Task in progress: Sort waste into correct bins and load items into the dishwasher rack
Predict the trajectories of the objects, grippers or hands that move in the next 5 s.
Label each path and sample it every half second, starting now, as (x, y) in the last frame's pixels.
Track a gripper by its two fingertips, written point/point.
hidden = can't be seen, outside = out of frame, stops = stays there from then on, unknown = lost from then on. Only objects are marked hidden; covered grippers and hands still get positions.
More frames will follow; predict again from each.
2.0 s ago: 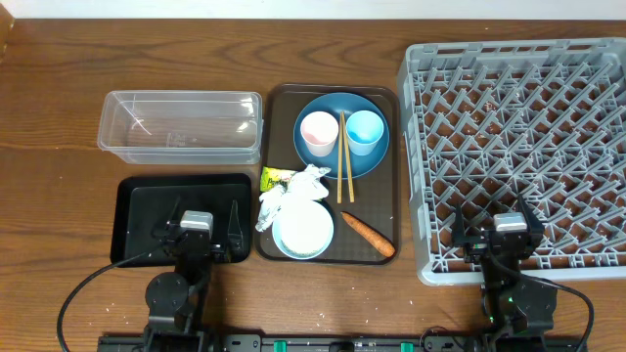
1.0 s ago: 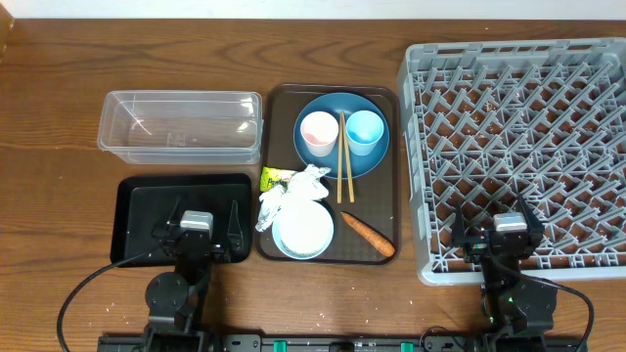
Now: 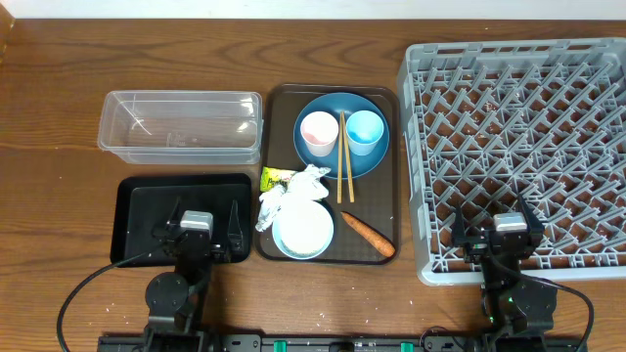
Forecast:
left gripper: (179, 198)/(235, 200) (178, 198)/(234, 200) (155, 187)/(216, 187) (133, 162)/(194, 159) (163, 141)/(207, 138) (193, 120)/(220, 118) (203, 112)/(223, 112) (210, 103)/(231, 102) (235, 116)/(257, 116) (265, 156)/(288, 161) (283, 174)/(311, 186)

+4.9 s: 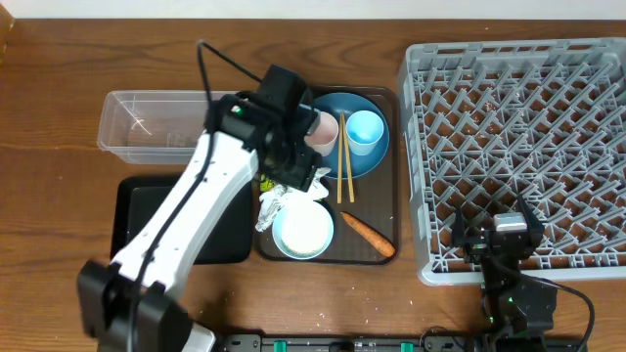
crumpled white napkin: (306, 184) (306, 184) (306, 184) (306, 185) (291, 176) (254, 153) (217, 129) (219, 140) hidden hidden hidden
left gripper: (282, 174)/(309, 186) (289, 176)/(317, 187) (293, 178)/(317, 190) (297, 180)/(313, 188) (286, 172)/(294, 175) (249, 146)/(257, 148) (212, 120)/(219, 120) (203, 128)/(235, 127) (220, 163)/(258, 160) (261, 183)/(294, 183) (267, 191)/(285, 192)

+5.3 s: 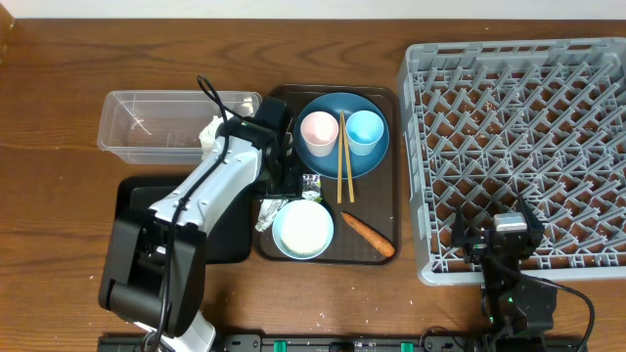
small crumpled white napkin: (270, 208) (259, 180) (249, 152) (242, 138) (239, 135) (235, 131) hidden hidden (235, 130) stops
left gripper: (271, 197)/(280, 198) (256, 169)/(264, 170) (241, 142)/(249, 142) (230, 128)/(244, 128) (222, 123)/(245, 123) (214, 118)/(247, 118) (252, 147)/(287, 146) (278, 170)/(313, 172) (280, 183)/(314, 186) (279, 188)/(311, 191) (282, 190)/(310, 193)

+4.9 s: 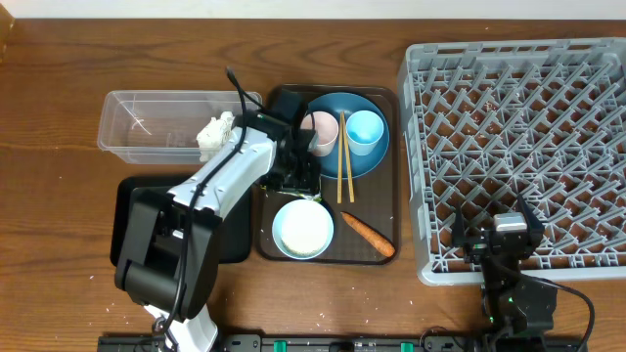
yellow-green foil wrapper: (291, 185) (296, 187) (300, 190) (300, 191) (300, 191) (300, 191) (300, 189) (301, 186) (283, 175) (247, 160) (211, 144)
left gripper: (280, 189)/(311, 192) (285, 189)/(308, 192) (287, 185)/(307, 188) (281, 189)/(313, 193) (282, 188)/(311, 193) (284, 188)/(309, 193) (287, 186)/(307, 190) (294, 179)/(305, 182) (279, 167)/(286, 169) (244, 150)/(252, 151) (209, 134)/(217, 134)

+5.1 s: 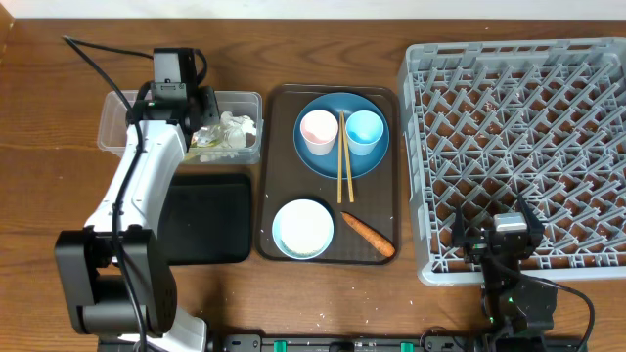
light blue bowl: (302, 230) (302, 230) (302, 230) (302, 230) (302, 230) (302, 230) (302, 230) (302, 230) (302, 230) (299, 225) (295, 218)
white rice: (303, 230) (303, 230) (303, 230) (303, 230) (303, 230) (303, 230) (303, 230) (303, 230) (303, 230) (300, 225) (295, 219)
left gripper: (200, 129)/(208, 129) (199, 129)/(235, 127) (270, 181)/(305, 183) (288, 194)/(322, 200) (289, 204)/(324, 214) (290, 215)/(326, 227) (308, 215)/(337, 227) (310, 216)/(335, 227) (313, 225)/(335, 238) (315, 228)/(332, 238) (317, 229)/(327, 235)

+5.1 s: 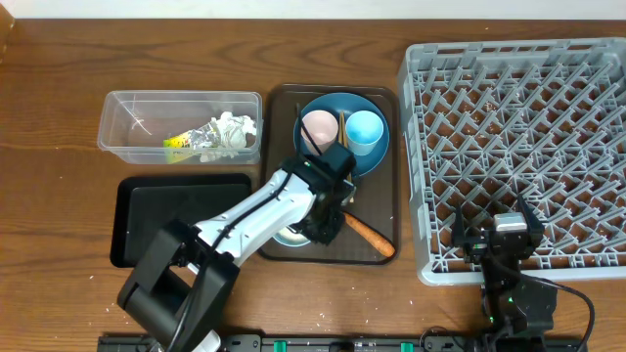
light blue bowl: (294, 217) (277, 207) (246, 200) (206, 195) (195, 208) (206, 207) (216, 205) (232, 202) (217, 193) (202, 183) (188, 173)
white rice: (294, 218) (277, 207) (245, 200) (204, 197) (191, 211) (201, 210) (209, 209) (224, 206) (210, 212) (195, 217) (181, 223)
black tray bin: (182, 219) (178, 220) (168, 220) (164, 220) (164, 220) (164, 220) (167, 219) (180, 218) stops
left gripper: (317, 229)/(326, 235) (298, 222)/(307, 228) (270, 210)/(279, 215) (221, 190)/(228, 188) (202, 193)/(209, 188) (212, 195)/(219, 189) (225, 195)/(233, 190) (240, 194)/(247, 189) (217, 186)/(223, 179) (195, 178)/(199, 170) (173, 170)/(174, 160)

